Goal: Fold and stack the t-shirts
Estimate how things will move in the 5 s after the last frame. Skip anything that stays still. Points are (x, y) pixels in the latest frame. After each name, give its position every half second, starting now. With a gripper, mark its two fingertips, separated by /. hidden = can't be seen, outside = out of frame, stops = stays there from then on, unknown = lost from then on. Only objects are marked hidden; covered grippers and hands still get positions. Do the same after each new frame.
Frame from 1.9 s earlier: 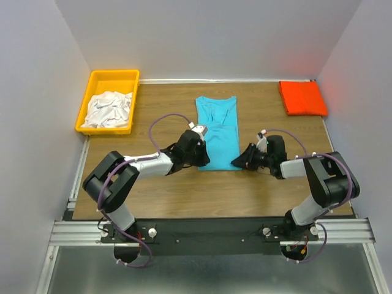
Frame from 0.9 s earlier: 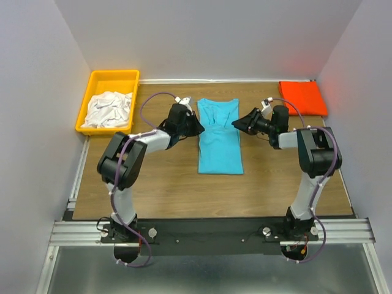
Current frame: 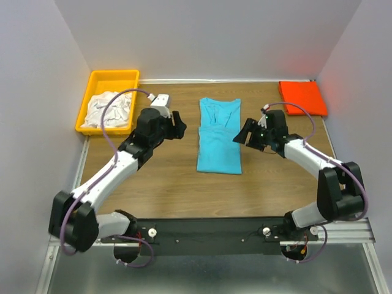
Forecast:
turquoise t-shirt: (220, 136) (220, 136) (220, 136) (220, 136) (220, 136) (221, 137) (221, 138) (217, 163) (214, 168) (214, 159) (214, 152)
robot's left gripper: (174, 124)/(186, 126) (148, 144)/(167, 143) (155, 150)/(173, 150) (176, 161)/(193, 164) (190, 168)/(201, 171) (195, 172)/(204, 174) (202, 171)/(202, 171) (198, 199)/(198, 199) (194, 184)/(194, 184) (197, 152)/(197, 152) (193, 140)/(193, 140)
robot's right gripper: (235, 139)/(247, 144) (238, 171)/(249, 174) (237, 171)/(243, 173) (239, 171)/(239, 171) (239, 172)/(239, 172) (239, 173)/(239, 173) (239, 173)/(239, 173) (241, 199)/(241, 199) (234, 180)/(234, 180) (239, 144)/(239, 144) (233, 128)/(233, 128)

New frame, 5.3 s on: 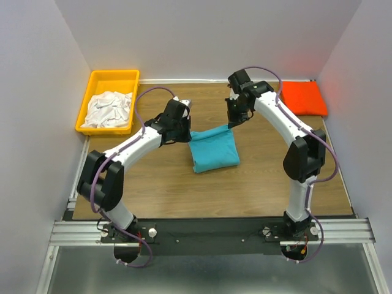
turquoise t-shirt: (214, 149) (213, 147) (214, 146) (216, 144) (216, 144) (216, 144) (217, 143) (217, 142) (217, 143) stops
robot's left gripper: (191, 138)/(191, 138) (191, 136)/(191, 136) (193, 129)/(193, 129) (193, 130)/(194, 130) (192, 119)/(197, 120) (207, 126)/(207, 127) (206, 124)/(210, 124) (204, 128)/(206, 129) (201, 151)/(203, 151) (178, 128)/(185, 128) (157, 136)/(166, 136)
robot's right gripper: (230, 127)/(230, 127) (230, 135)/(230, 135) (232, 128)/(232, 128) (236, 134)/(237, 134) (229, 126)/(235, 128) (223, 129)/(227, 131) (229, 119)/(233, 123) (220, 135)/(224, 143) (223, 147)/(227, 154) (197, 134)/(200, 138) (194, 147)/(198, 153)

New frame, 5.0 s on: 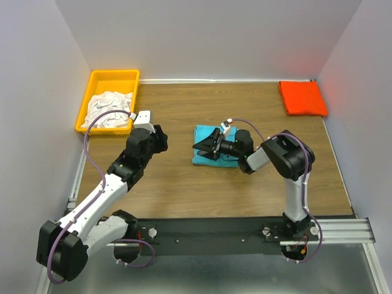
robot's left gripper: (157, 136)/(166, 136) (157, 136)/(166, 135) (164, 139)/(175, 139) (177, 145)/(188, 147) (193, 140)/(203, 143) (215, 141)/(223, 147) (235, 154)/(241, 163) (237, 160)/(242, 167) (238, 161)/(238, 161) (233, 161)/(233, 161) (235, 158)/(235, 158)
robot's right gripper: (194, 147)/(198, 153) (185, 123)/(191, 129) (181, 119)/(189, 126) (210, 118)/(218, 123) (222, 157)/(227, 162) (244, 131)/(258, 138) (271, 140)/(288, 150) (270, 142)/(286, 153) (263, 146)/(278, 156) (242, 143)/(250, 155) (227, 142)/(232, 150)

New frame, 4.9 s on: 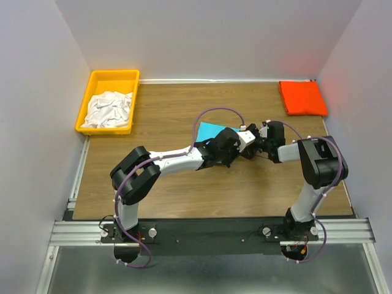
turquoise t-shirt: (218, 143) (221, 143) (241, 123) (258, 110) (273, 100) (284, 94) (292, 93) (298, 94) (300, 96) (306, 96) (306, 96)
robot's left gripper: (235, 158)/(235, 158) (236, 157)/(238, 159) (182, 123)/(197, 127) (156, 136)/(171, 137) (152, 138)/(167, 138) (153, 139)/(168, 139) (156, 141)/(170, 142) (158, 143)/(172, 144) (160, 145)/(174, 146) (161, 145)/(175, 146) (159, 137)/(173, 138)
robot's right gripper: (229, 140)/(234, 150) (231, 146)/(231, 146) (251, 120)/(251, 120) (269, 103)/(269, 103) (283, 92)/(283, 92) (294, 85)/(294, 85) (302, 83)/(302, 83) (310, 87)/(310, 87) (314, 90)/(314, 90) (319, 92)/(328, 91) (321, 87)/(337, 89)

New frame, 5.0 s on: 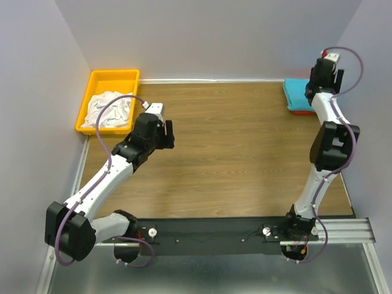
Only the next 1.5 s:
robot's left gripper: (159, 137)/(173, 138) (129, 128)/(149, 123) (124, 132)/(145, 127) (128, 140)/(148, 135)
robot's right gripper: (321, 87)/(337, 89) (316, 80)/(337, 90) (299, 125)/(318, 134) (293, 132)/(312, 142)

